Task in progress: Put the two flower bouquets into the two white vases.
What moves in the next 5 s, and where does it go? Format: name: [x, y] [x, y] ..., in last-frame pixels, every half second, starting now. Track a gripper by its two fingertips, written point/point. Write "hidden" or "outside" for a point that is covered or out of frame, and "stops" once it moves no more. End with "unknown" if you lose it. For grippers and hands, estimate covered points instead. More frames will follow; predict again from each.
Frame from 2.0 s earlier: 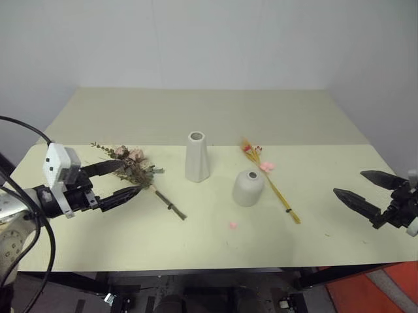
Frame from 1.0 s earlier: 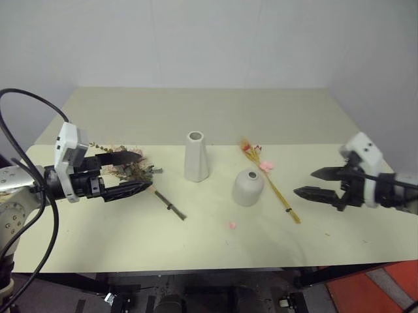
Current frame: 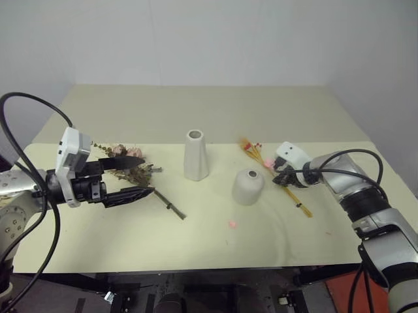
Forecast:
yellow wheat bouquet: [271, 171] [279, 136] [277, 64] [263, 60] [262, 66] [262, 77] [262, 85] [263, 89] [259, 88] [255, 89] [256, 94]
right gripper: [273, 181]/[276, 172] [283, 154]/[286, 147] [266, 108]/[269, 106] [252, 108]/[255, 106] [250, 112]/[252, 110] [251, 122]/[253, 120] [251, 129]/[254, 127] [251, 132]/[254, 130] [249, 133]/[252, 131] [247, 134]/[250, 132] [248, 136]/[250, 135]

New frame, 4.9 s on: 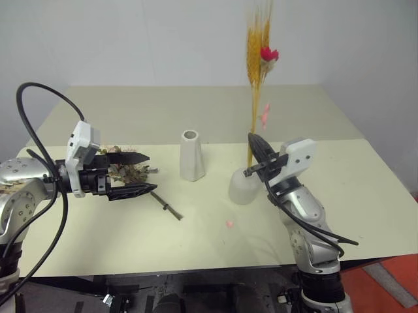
yellow wheat bouquet: [257, 92] [254, 104] [255, 114] [257, 116] [263, 117] stops
pink rose bouquet: [138, 174] [138, 174] [138, 174] [138, 174] [138, 174] [149, 170] [146, 161] [139, 88] [158, 31] [195, 36] [197, 38]
left gripper: [150, 158]/[158, 185] [150, 158]/[158, 185] [150, 157]/[158, 185] [130, 173]/[145, 194] [142, 174]/[156, 186] [161, 176]/[169, 181] [147, 173]/[152, 176] [146, 117]/[150, 120] [165, 61]/[168, 63] [197, 66]/[201, 68] [197, 68]/[201, 70]
right gripper: [248, 134]/[251, 133] [247, 143]/[249, 141] [252, 167]/[274, 158] [270, 186]/[288, 163] [273, 189]/[287, 161] [273, 190]/[287, 161] [274, 190]/[289, 162] [273, 186]/[290, 160] [271, 184]/[291, 158] [275, 186]/[297, 162] [277, 190]/[300, 166]

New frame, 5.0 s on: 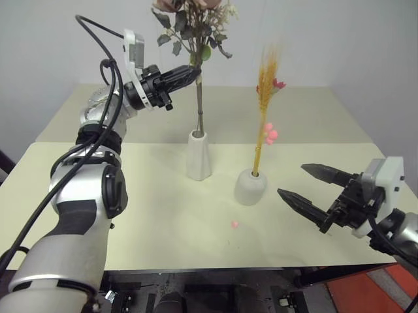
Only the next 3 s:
pink rose bouquet: [197, 38] [199, 40] [201, 53] [204, 67] [207, 78] [210, 89] [212, 95]
left gripper: [197, 68]/[201, 70] [199, 70]/[202, 72] [198, 83]/[202, 85] [199, 97]/[203, 100] [176, 123]/[182, 134] [152, 149]/[161, 168] [141, 163]/[152, 187]

